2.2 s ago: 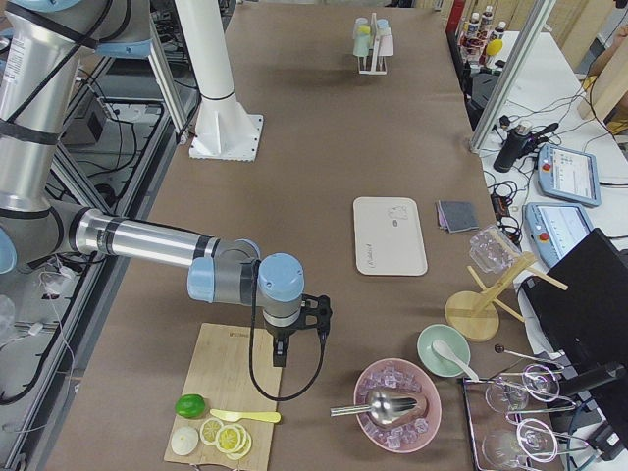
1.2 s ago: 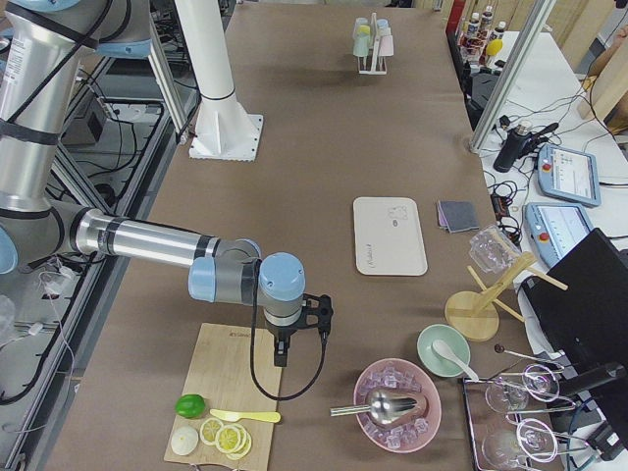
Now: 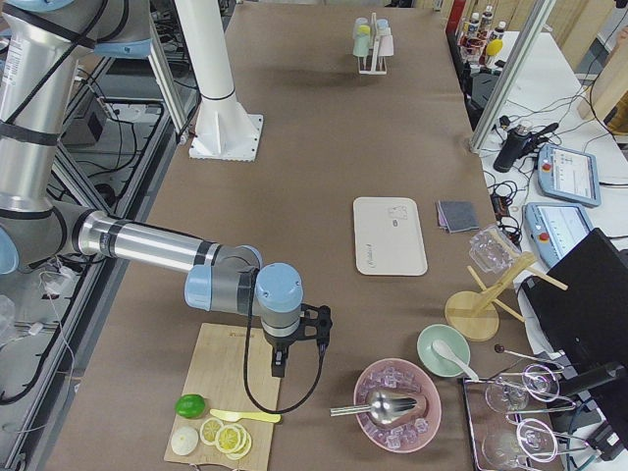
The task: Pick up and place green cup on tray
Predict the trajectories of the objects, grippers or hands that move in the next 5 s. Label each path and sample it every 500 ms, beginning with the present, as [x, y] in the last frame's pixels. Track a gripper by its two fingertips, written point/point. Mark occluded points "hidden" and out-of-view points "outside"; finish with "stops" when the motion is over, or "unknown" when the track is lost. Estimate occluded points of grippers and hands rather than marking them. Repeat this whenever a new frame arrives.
robot's left gripper: outside outside outside outside outside outside outside outside outside/[338, 6] [353, 12]/[336, 23] [352, 22]/[334, 32]
robot's right gripper: [285, 333]/[281, 369] [288, 329]/[284, 365] [305, 314]/[304, 350] [351, 280]/[351, 314] [390, 252]/[392, 282] [400, 248]/[403, 275] [396, 252]/[398, 278] [390, 258]/[392, 284] [383, 264]/[386, 290] [384, 266]/[386, 284] [384, 266]/[386, 282]

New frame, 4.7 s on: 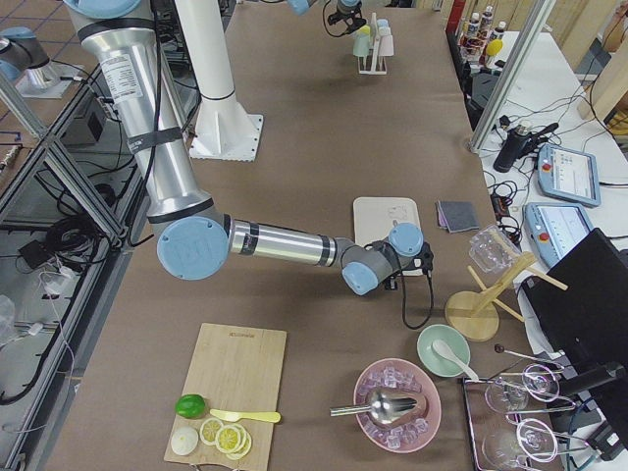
cream rectangular tray: [390, 235] [390, 235] [390, 233] [390, 230] [390, 227] [390, 224] [390, 221] [391, 192] [386, 154] [370, 134] [356, 136]
robot's left gripper: [351, 17]/[333, 27] [352, 26]/[334, 34] [349, 33]/[331, 39] [352, 34]/[334, 39] [364, 38]/[348, 38] [363, 41]/[347, 38] [360, 43]/[344, 39] [360, 47]/[344, 44] stops
robot's right gripper: [384, 266]/[386, 283] [384, 266]/[386, 281] [388, 264]/[388, 269] [388, 262]/[389, 267] [388, 263]/[388, 268] [387, 264]/[387, 268] [388, 263]/[388, 264] [388, 233]/[388, 234] [383, 184]/[383, 186] [360, 155]/[360, 156] [352, 162]/[352, 163]

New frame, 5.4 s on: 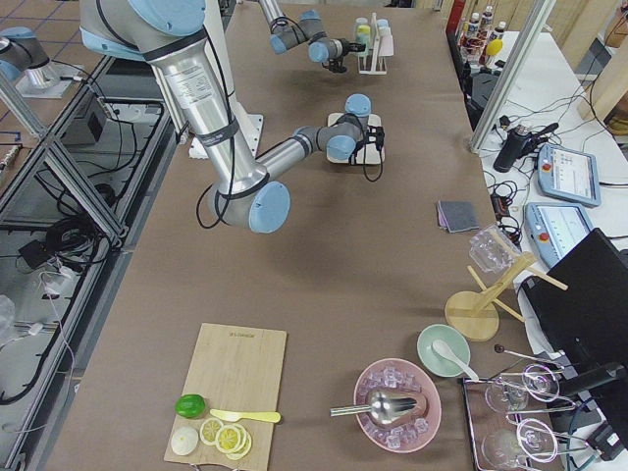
robot's right gripper: [351, 165]/[351, 167] [364, 171]/[363, 183] [389, 199]/[394, 222] [375, 275]/[384, 305] [349, 319]/[351, 356] [349, 317]/[352, 355] [349, 325]/[353, 362] [342, 323]/[347, 359] [321, 331]/[322, 368] stops

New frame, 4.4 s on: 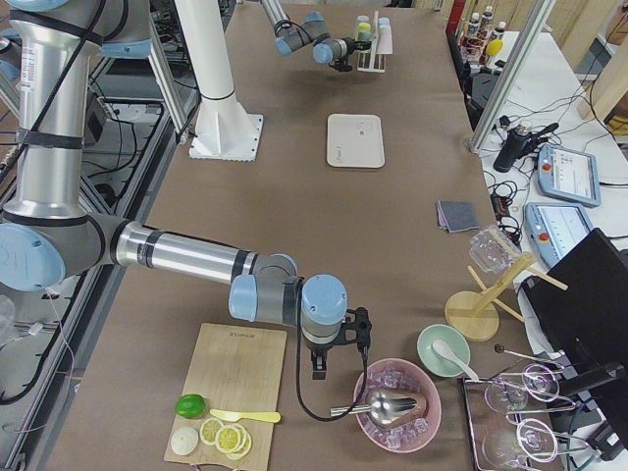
green cup: [364, 42] [365, 43] [365, 43] [366, 43] [367, 43] [368, 43] [369, 41] [370, 35] [371, 30] [370, 26] [368, 23]
robot's left gripper: [370, 46]/[355, 44] [372, 44]/[357, 42] [373, 44]/[358, 42] [373, 45]/[360, 43] [372, 45]/[361, 44] [374, 47]/[363, 45] [375, 47]/[364, 44] [376, 42]/[365, 39] [377, 38]/[366, 34] [376, 32]/[366, 28] [375, 28]/[364, 24]

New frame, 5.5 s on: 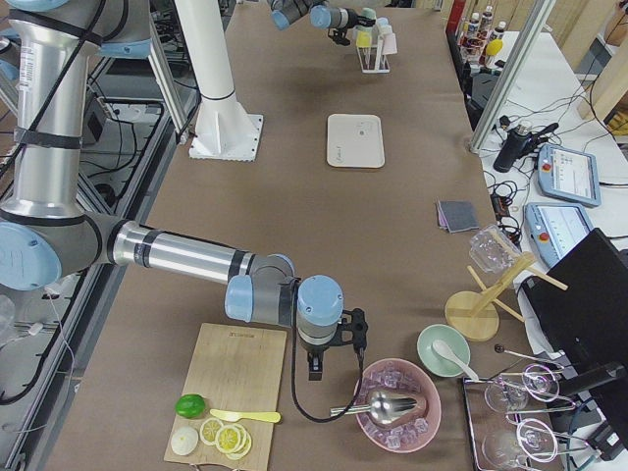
green cup: [367, 19] [360, 34] [353, 48] [346, 63] [343, 70] [343, 80] [349, 96] [350, 107] [357, 110] [365, 112] [373, 114]
robot's left gripper: [372, 20]/[362, 17] [371, 27]/[361, 28] [365, 47]/[355, 54] [352, 67]/[341, 77] [346, 73]/[335, 84] [353, 92]/[342, 102] [358, 107]/[346, 116] [358, 117]/[346, 125] [360, 120]/[349, 127] [373, 116]/[363, 124] [380, 120]/[370, 129]
robot's right gripper: [314, 334]/[314, 370] [304, 338]/[303, 375] [303, 339]/[301, 375] [303, 339]/[301, 376] stops

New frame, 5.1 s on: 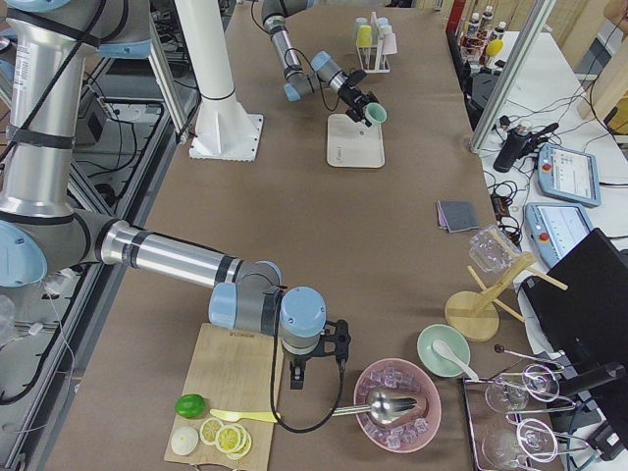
green cup: [375, 114] [373, 118] [368, 122] [364, 124] [363, 125] [362, 126] [360, 128] stops
robot's left gripper: [380, 121]/[370, 129] [379, 125]/[369, 134] [373, 130]/[363, 138] [370, 132]/[359, 139] [368, 132]/[357, 139] [368, 133]/[357, 140] [368, 133]/[357, 140] [369, 129]/[354, 139] [368, 126]/[352, 135] [366, 117]/[350, 125] [382, 96]/[365, 105]

